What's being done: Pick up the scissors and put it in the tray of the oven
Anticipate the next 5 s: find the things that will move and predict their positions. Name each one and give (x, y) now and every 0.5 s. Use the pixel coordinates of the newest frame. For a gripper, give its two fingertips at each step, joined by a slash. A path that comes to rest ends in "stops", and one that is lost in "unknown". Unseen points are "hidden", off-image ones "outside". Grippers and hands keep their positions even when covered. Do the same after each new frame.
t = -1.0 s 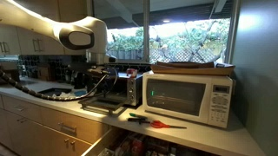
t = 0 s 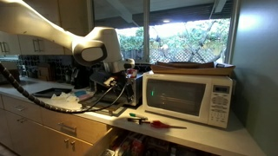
red-handled scissors: (165, 125) (165, 125) (165, 125) (165, 125) (165, 125) (165, 125) (165, 125) (165, 124) (158, 117) (141, 108) (127, 101)
gripper: (129, 101)/(117, 96) (145, 113)/(137, 104) (148, 115)/(142, 105) (148, 122)/(147, 112) (154, 124)/(154, 119) (155, 128)/(155, 122) (157, 128)/(157, 125) (157, 128)/(157, 127) (155, 120)/(155, 119) (135, 109)/(134, 108) (115, 98)/(114, 98)

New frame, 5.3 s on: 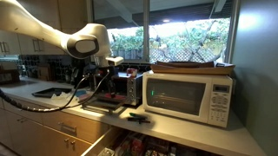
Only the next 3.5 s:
red-handled scissors: (119, 97) (114, 91) (111, 87) (110, 86) stops
gripper: (114, 98)/(114, 98) (108, 90)/(108, 90) (106, 88)/(106, 88) (101, 87)/(101, 86) (99, 87)/(99, 87) (98, 86)/(98, 85) (97, 86)/(97, 85) (100, 89)/(100, 88)

